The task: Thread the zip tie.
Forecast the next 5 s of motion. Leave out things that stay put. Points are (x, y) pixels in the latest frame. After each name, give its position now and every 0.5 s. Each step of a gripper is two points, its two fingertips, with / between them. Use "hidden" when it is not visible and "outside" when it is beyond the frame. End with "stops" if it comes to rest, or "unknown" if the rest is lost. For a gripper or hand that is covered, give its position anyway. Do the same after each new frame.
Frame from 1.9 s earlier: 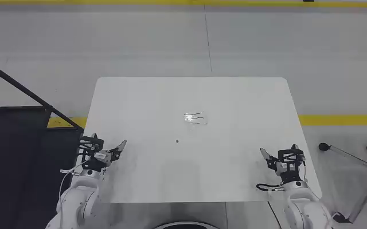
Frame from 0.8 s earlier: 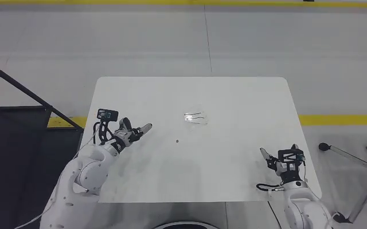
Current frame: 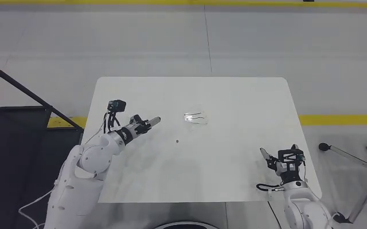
straight black zip tie: (193, 114) (193, 114) (193, 114) (193, 114) (193, 114) (193, 114) (193, 114) (193, 114) (192, 113) (192, 109) (193, 106)
robot's left gripper: (139, 119)/(160, 119) (161, 118)/(179, 107) (163, 118)/(181, 105) (168, 115)/(188, 105) (174, 116)/(192, 108) (179, 115)/(191, 110) (180, 115)/(190, 111) (182, 114)/(188, 112) (183, 113)/(186, 112) (185, 109)/(185, 109) (187, 106)/(188, 106)
robot's right gripper: (259, 149)/(295, 146) (259, 149)/(295, 146) (259, 149)/(295, 146) (259, 149)/(295, 146) (259, 149)/(295, 146) (259, 149)/(295, 146) (259, 149)/(296, 146) (259, 149)/(296, 146) (259, 149)/(296, 146) (259, 149)/(295, 146) (262, 133)/(297, 136)

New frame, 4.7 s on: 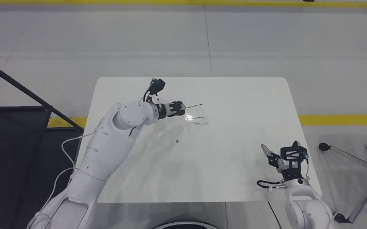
straight black zip tie: (192, 106) (194, 105) (201, 105) (220, 107) (227, 113) (231, 119) (232, 121) (231, 122) (231, 121) (236, 117) (243, 110)
robot's left gripper: (185, 107)/(185, 107) (187, 106)/(187, 106) (193, 106)/(193, 106) (210, 107)/(210, 107) (215, 112)/(215, 112) (222, 118)/(222, 118) (223, 119)/(223, 119) (222, 119)/(222, 119) (222, 120)/(222, 120) (214, 101)/(226, 99) (211, 95)/(228, 93)
robot's right gripper: (260, 146)/(297, 143) (264, 130)/(298, 134) (256, 131)/(284, 133) (245, 124)/(248, 132) (244, 122)/(243, 131) (238, 119)/(237, 126) (236, 116)/(236, 120) (236, 118)/(236, 119) (236, 119)/(236, 119) (246, 114)/(246, 114) (249, 110)/(249, 110)

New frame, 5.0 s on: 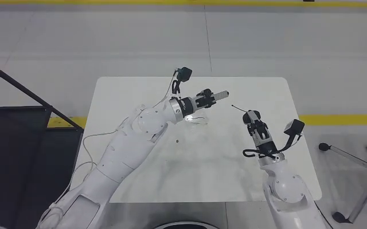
straight black zip tie: (243, 110) (245, 107) stops
robot's left gripper: (211, 95)/(228, 93) (215, 98)/(231, 95) (227, 101)/(240, 96) (239, 102)/(247, 98) (243, 102)/(248, 100) (245, 101)/(247, 100) (246, 101)/(246, 101) (244, 99)/(245, 99) (244, 99)/(244, 99) (240, 102)/(248, 98) (243, 102)/(250, 99)
robot's right gripper: (249, 110)/(249, 110) (255, 106)/(255, 107) (253, 105)/(253, 105) (253, 105)/(253, 106) (254, 106)/(254, 106) (253, 106)/(253, 106) (253, 106)/(253, 106) (256, 104)/(254, 110) (258, 107)/(258, 107) stops

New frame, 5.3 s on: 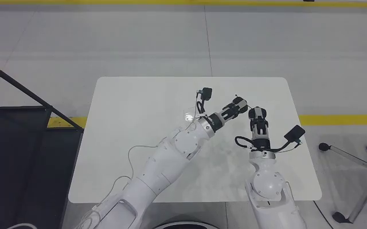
straight black zip tie: (246, 104) (246, 104) (246, 104) (244, 102) (211, 102) (179, 107) (159, 108) (148, 106) (139, 107) (130, 107) (126, 107)
robot's left gripper: (245, 101)/(248, 100) (246, 100)/(247, 99) (245, 99)/(246, 99) (244, 99)/(244, 99) (215, 93)/(215, 93) (166, 106)/(166, 106) (166, 105)/(166, 105) (130, 104)/(130, 104) (130, 106)/(130, 106) (124, 105)/(124, 105) (123, 105)/(123, 105)
robot's right gripper: (258, 106)/(258, 106) (258, 106)/(258, 106) (258, 106)/(258, 106) (260, 104)/(258, 108) (242, 94)/(250, 103) (228, 90)/(243, 98) (217, 95)/(237, 96) (170, 123)/(201, 102) (167, 125)/(197, 105) (170, 124)/(197, 104) (180, 122)/(195, 110)

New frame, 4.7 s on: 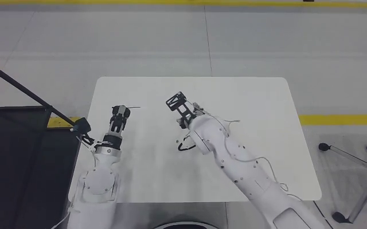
straight black zip tie: (126, 107) (126, 107) (126, 107) (126, 107) (126, 107) (126, 107) (127, 107) (127, 108) (146, 110) (165, 112) (183, 114)
robot's left gripper: (123, 105)/(123, 105) (123, 105)/(123, 105) (123, 105)/(123, 105) (123, 105)/(123, 105) (123, 105)/(123, 105) (123, 105)/(123, 105) (123, 105)/(123, 105) (124, 105)/(124, 105) (154, 105)/(154, 105) (183, 112)/(183, 112) (183, 110)/(183, 110)
robot's right gripper: (175, 122)/(198, 105) (181, 123)/(195, 111) (181, 124)/(192, 114) (183, 122)/(191, 116) (187, 119)/(188, 118) (187, 119)/(188, 118) (186, 121)/(189, 119) (188, 113)/(189, 113) (192, 103)/(193, 103) (208, 110)/(208, 110) (210, 111)/(210, 111)

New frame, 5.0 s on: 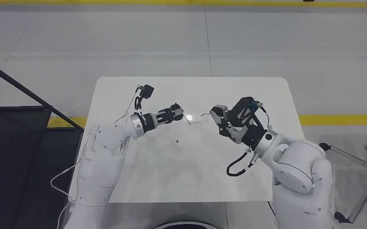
straight black zip tie: (183, 114) (193, 117) (203, 120) (204, 121) stops
robot's left gripper: (183, 110)/(183, 110) (193, 113)/(193, 113) (206, 116)/(206, 116) (208, 118)/(208, 118) (208, 118)/(208, 118) (208, 118)/(208, 118) (208, 118)/(208, 118) (208, 118)/(208, 118) (208, 118)/(208, 118) (209, 120)/(209, 120) (208, 122)/(208, 122)
robot's right gripper: (210, 111)/(210, 111) (216, 107)/(216, 107) (219, 111)/(220, 111) (214, 111)/(214, 111) (213, 108)/(213, 108) (211, 109)/(211, 109) (210, 109)/(211, 108) (209, 111)/(210, 110) (205, 121)/(205, 121) (206, 118)/(206, 118) (205, 118)/(205, 118)

